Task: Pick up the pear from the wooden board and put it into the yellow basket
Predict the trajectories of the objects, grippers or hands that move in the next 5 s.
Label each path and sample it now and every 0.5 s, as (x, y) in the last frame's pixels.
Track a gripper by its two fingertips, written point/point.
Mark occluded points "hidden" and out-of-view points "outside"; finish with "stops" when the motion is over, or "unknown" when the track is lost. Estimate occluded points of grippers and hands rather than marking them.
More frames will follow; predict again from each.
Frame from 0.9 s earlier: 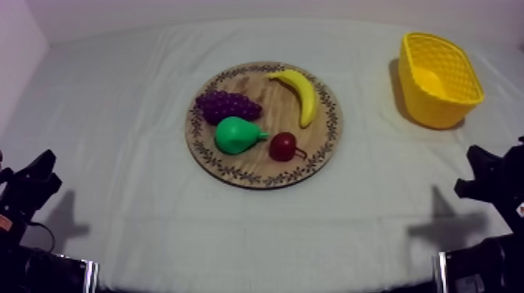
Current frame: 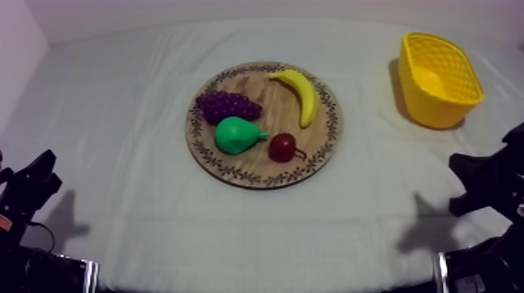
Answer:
green toy pear: (238, 135) (238, 135) (238, 135) (238, 135) (238, 135) (238, 135) (238, 135) (238, 138) (238, 139) (239, 115) (255, 65)
robot's right gripper: (458, 155)/(459, 155) (433, 139)/(433, 139) (382, 82)/(383, 81) (274, 52)/(274, 48) (238, 87)/(249, 36) (230, 130)/(246, 64) (223, 145)/(239, 92) (226, 158)/(241, 109) (226, 158)/(239, 121) (226, 135)/(241, 96) (243, 91)/(264, 47)

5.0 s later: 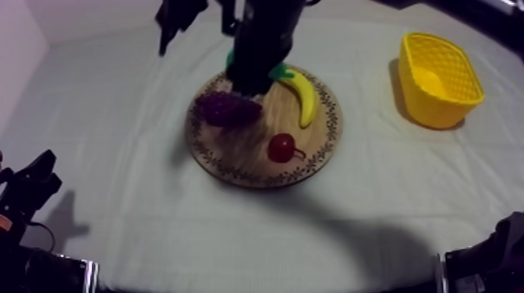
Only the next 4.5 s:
green toy pear: (255, 65) (339, 28) (420, 17) (444, 43) (432, 69) (431, 76) stops
robot's right gripper: (243, 91)/(264, 47) (316, 29)/(349, 4) (402, 17)/(435, 10) (432, 41)/(463, 39) (423, 69)/(462, 66) (435, 47)/(466, 45) (457, 24)/(462, 24) (487, 52)/(487, 52) (484, 133)/(484, 133) (477, 151)/(477, 151)

